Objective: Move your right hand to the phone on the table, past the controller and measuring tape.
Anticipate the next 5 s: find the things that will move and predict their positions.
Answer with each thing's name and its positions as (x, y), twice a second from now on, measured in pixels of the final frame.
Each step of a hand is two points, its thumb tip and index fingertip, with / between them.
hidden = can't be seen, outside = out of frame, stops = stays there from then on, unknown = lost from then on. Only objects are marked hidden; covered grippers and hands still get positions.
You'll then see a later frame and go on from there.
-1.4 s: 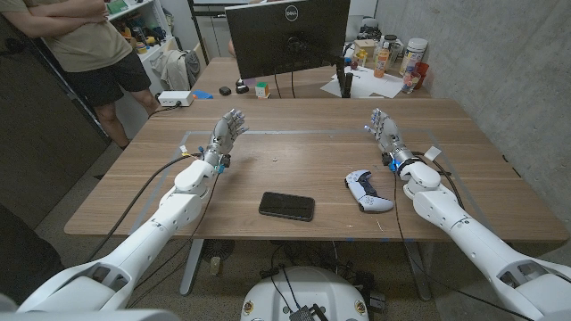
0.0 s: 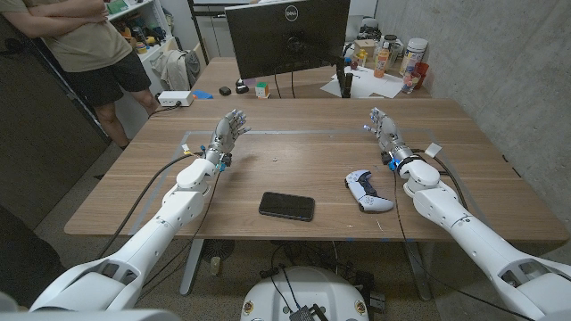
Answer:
left robot hand: (251, 128)/(241, 111) (252, 128)/(242, 111) (252, 129)/(243, 111) (254, 129)/(244, 112) (255, 129)/(246, 112) (256, 129)/(248, 111) (257, 129)/(250, 111) (259, 128)/(251, 110) (260, 126)/(253, 109) stops
right robot hand: (364, 126)/(373, 109) (367, 128)/(373, 110) (368, 127)/(372, 109) (370, 132)/(371, 114) (368, 131)/(370, 120) (358, 135)/(362, 127) (343, 144)/(350, 134) (326, 153)/(336, 141) (306, 163)/(319, 148) (291, 171)/(305, 153) (277, 181)/(290, 161)

